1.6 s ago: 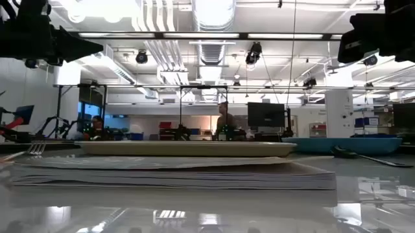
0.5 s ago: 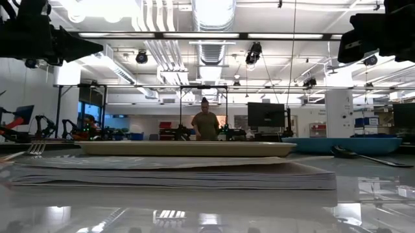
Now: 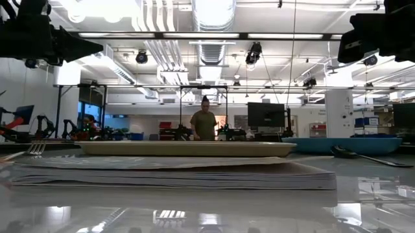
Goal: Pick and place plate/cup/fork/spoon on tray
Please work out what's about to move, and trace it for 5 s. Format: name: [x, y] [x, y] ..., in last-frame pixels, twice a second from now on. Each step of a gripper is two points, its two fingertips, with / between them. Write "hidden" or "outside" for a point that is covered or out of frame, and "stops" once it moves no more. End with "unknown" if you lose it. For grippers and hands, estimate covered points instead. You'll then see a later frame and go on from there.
robot's left gripper: [102, 51]/[102, 51] [102, 52]/[102, 52] [102, 52]/[102, 52] [102, 50]/[102, 50] [101, 38]/[101, 38] [110, 34]/[110, 34] [133, 38]/[133, 38] [71, 92]/[71, 92] [35, 121]/[35, 121] [32, 141]/[32, 141] [21, 146]/[34, 148]
robot's right gripper: [344, 30]/[343, 30] [344, 30]/[343, 30] [344, 29]/[344, 29] [346, 12]/[346, 12] outside outside outside outside outside stops

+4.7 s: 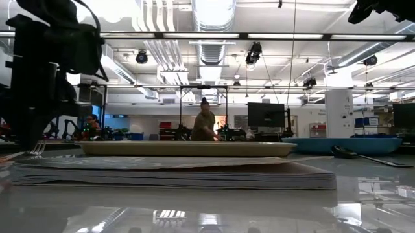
metal fork: [23, 153] [25, 150] [27, 148] [29, 146] [51, 113] [108, 83] [124, 95] [127, 117] [130, 138] [130, 139] hidden
robot's left gripper: [28, 142]/[30, 142] [20, 147]/[36, 149] [30, 148]/[33, 149] [32, 140]/[32, 140] [51, 109]/[51, 109] [111, 73]/[111, 73] [150, 93]/[150, 93] [141, 124]/[141, 124] [130, 136]/[130, 136] [130, 137]/[130, 137] [127, 140]/[129, 140]

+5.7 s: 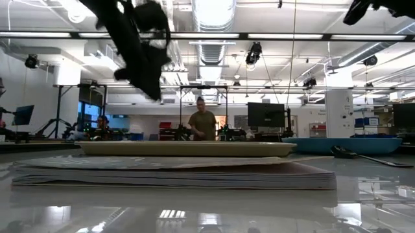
metal spoon: [367, 157] [367, 157] [367, 157] [367, 157] [367, 157] [368, 157] [357, 143] [328, 128] [277, 113] [238, 109] [250, 133]
robot's left gripper: [155, 97]/[158, 97] [162, 13]/[161, 11] [147, 16]/[146, 15] [148, 19]/[147, 18] [147, 19]/[147, 19] [148, 19]/[147, 19] [148, 20]/[147, 20] [148, 20]/[147, 20] [148, 19]/[147, 19] [147, 24]/[147, 25] [147, 27]/[147, 28]
robot's right gripper: outside [266, 15]/[266, 15] [331, 100]/[331, 100] [339, 130]/[340, 130] [329, 141]/[341, 146] [339, 165]/[348, 167] [337, 159]/[337, 159] [314, 109]/[314, 109] [247, 80]/[247, 80] [224, 108]/[224, 109] [235, 134]/[235, 134]

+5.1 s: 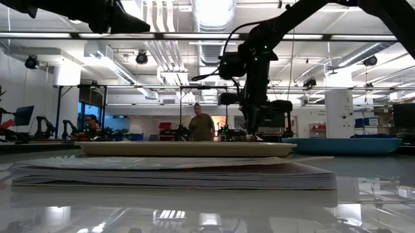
robot's right gripper: [237, 134]/[237, 134] [237, 136]/[238, 136] [238, 146]/[239, 146] [235, 144]/[241, 146] [228, 108]/[236, 111] [206, 95]/[206, 95] [210, 118]/[210, 118] [216, 138]/[216, 138] [223, 141]/[223, 141] [224, 143]/[224, 143] [230, 147]/[230, 147]

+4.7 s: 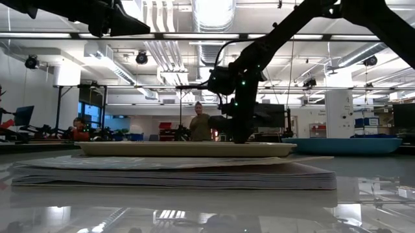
robot's right gripper: [226, 146]/[226, 146] [229, 145]/[229, 145] [223, 131]/[223, 131] [225, 109]/[225, 109] [243, 105]/[243, 105] [271, 119]/[271, 119] [285, 122]/[285, 122] [292, 131]/[296, 131] [295, 139]/[297, 140] [297, 150]/[299, 151] [299, 150]/[299, 150]

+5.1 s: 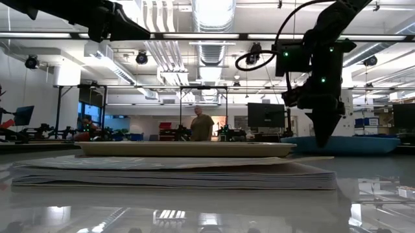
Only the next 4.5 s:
blue plate: [340, 145] [310, 123] [280, 101] [246, 82] [218, 84] [197, 104] [195, 124] [194, 140] stops
robot's right gripper: [299, 149]/[299, 149] [283, 118]/[283, 118] [259, 85]/[259, 85] [229, 56]/[229, 56] [202, 58]/[202, 58] [183, 84]/[183, 84] [180, 105]/[180, 105] [174, 131]/[175, 130] [174, 127]/[177, 124] [171, 110]/[175, 108]

